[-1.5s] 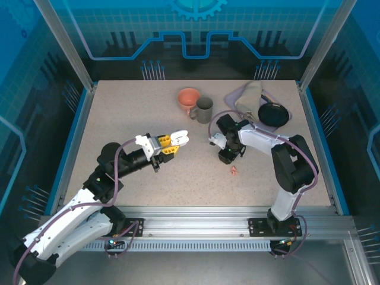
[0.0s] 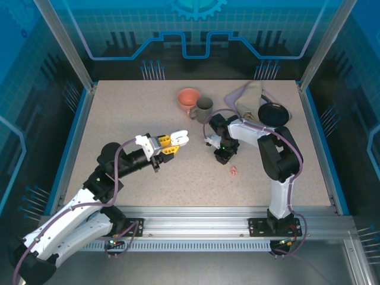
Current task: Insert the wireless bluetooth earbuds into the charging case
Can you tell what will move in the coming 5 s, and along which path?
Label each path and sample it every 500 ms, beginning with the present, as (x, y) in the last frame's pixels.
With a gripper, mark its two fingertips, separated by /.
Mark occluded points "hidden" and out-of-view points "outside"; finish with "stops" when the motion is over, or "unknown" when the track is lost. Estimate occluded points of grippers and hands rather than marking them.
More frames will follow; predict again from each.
white charging case: (179, 138) (179, 138) (180, 138) (183, 135) (185, 134) (188, 135) (191, 137) stops
white earbud: hidden hidden hidden hidden hidden (209, 122) (203, 128) (200, 130) (197, 133) (196, 135) (195, 136)
robot's left gripper: (176, 141)/(178, 145) (176, 141)/(178, 145) (177, 141)/(179, 145) (180, 137)/(182, 142) (182, 136)/(184, 140) (184, 135)/(186, 140) (188, 138)/(188, 142) stops
robot's right gripper: (224, 162)/(227, 158) (224, 161)/(228, 157) (226, 152)/(230, 149) (227, 125)/(231, 121) (220, 122)/(222, 116) (209, 126)/(208, 119) (204, 132)/(202, 125) (200, 138)/(198, 131) (197, 139)/(195, 132) stops

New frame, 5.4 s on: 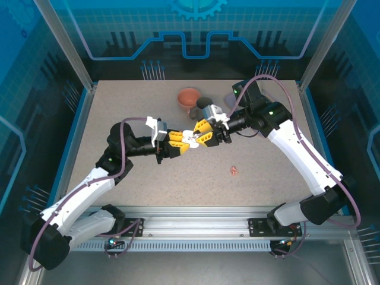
white charging case: (191, 139) (191, 139) (191, 138) (190, 136) (188, 131) (187, 129) (187, 126) stops
white earbud: (195, 137) (195, 137) (194, 138) (194, 137) (192, 133) (191, 130) (190, 127) stops
robot's left gripper: (188, 140)/(188, 144) (188, 140)/(188, 144) (188, 139)/(188, 143) (187, 137)/(187, 142) (184, 131)/(186, 136) (184, 128)/(186, 132) stops
robot's right gripper: (197, 141)/(195, 134) (197, 142)/(194, 133) (199, 141)/(196, 125) (206, 136)/(212, 120) (214, 120)/(224, 116) (197, 123)/(205, 120) (191, 127)/(199, 124) (190, 127)/(197, 124) stops

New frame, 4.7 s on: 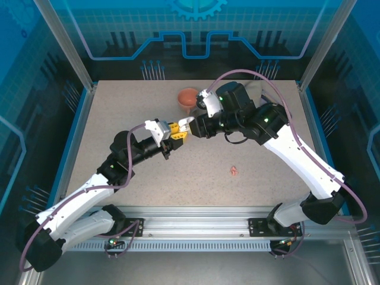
white charging case: (186, 125) (187, 126) (187, 126) (187, 126) (188, 127) (189, 128) (189, 128) (190, 130) (191, 133) (191, 135) (191, 136)
robot's left gripper: (184, 128)/(187, 132) (184, 128)/(187, 132) (184, 129)/(187, 133) (184, 128)/(187, 132) (186, 129)/(188, 133) (186, 130)/(189, 134) (186, 130)/(189, 135) (187, 131)/(189, 136) (188, 132)/(190, 136) (188, 134)/(190, 138) (188, 137)/(190, 141)
robot's right gripper: (190, 127)/(196, 125) (191, 126)/(197, 124) (192, 125)/(198, 122) (197, 123)/(204, 119) (213, 112)/(222, 107) (197, 123)/(198, 116) (195, 126)/(195, 120) (196, 127)/(196, 121) (200, 129)/(200, 120) (211, 144)/(212, 122) (200, 147)/(197, 130)

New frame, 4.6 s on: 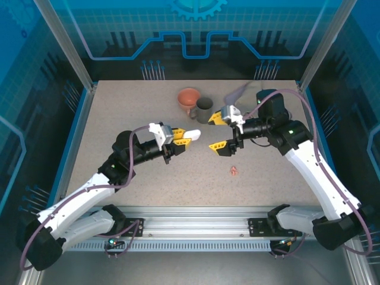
white charging case: (191, 135) (191, 136) (192, 137) (192, 139) (196, 136) (200, 137) (203, 142) (206, 145) (211, 144) (214, 144) (216, 144)
robot's left gripper: (188, 135)/(190, 139) (188, 137)/(190, 141) (188, 137)/(190, 142) (189, 138)/(190, 142) (184, 128)/(192, 147) (169, 120)/(185, 142) (162, 122)/(180, 142) (159, 125)/(177, 145) (159, 126)/(177, 146) (159, 126)/(177, 146) (155, 124)/(175, 137)
robot's right gripper: (210, 146)/(209, 124) (199, 147)/(196, 132) (197, 145)/(195, 135) (195, 143)/(194, 137) (199, 139)/(198, 134) (203, 137)/(204, 135) (204, 144)/(206, 143) (207, 147)/(210, 146) (211, 146)/(214, 145) (214, 145)/(221, 145) (217, 141)/(228, 139)

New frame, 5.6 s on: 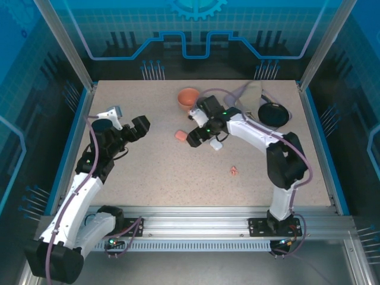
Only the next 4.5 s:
pink charging case: (181, 135) hidden hidden hidden hidden (187, 140) (190, 142) stops
robot's left gripper: (129, 126)/(146, 118) (129, 130)/(146, 122) (130, 130)/(146, 123) (130, 130)/(147, 123) (131, 130)/(147, 123) (146, 135)/(160, 128) (168, 138)/(177, 133) (186, 140)/(192, 138) (188, 141)/(190, 141) (189, 137)/(191, 138)
robot's right gripper: (191, 142)/(203, 132) (178, 146)/(188, 135) (179, 146)/(187, 135) (179, 144)/(185, 136) (181, 143)/(186, 137) (189, 146)/(193, 140) (193, 148)/(196, 141) (192, 146)/(194, 138) (192, 146)/(195, 139) (204, 141)/(212, 127)

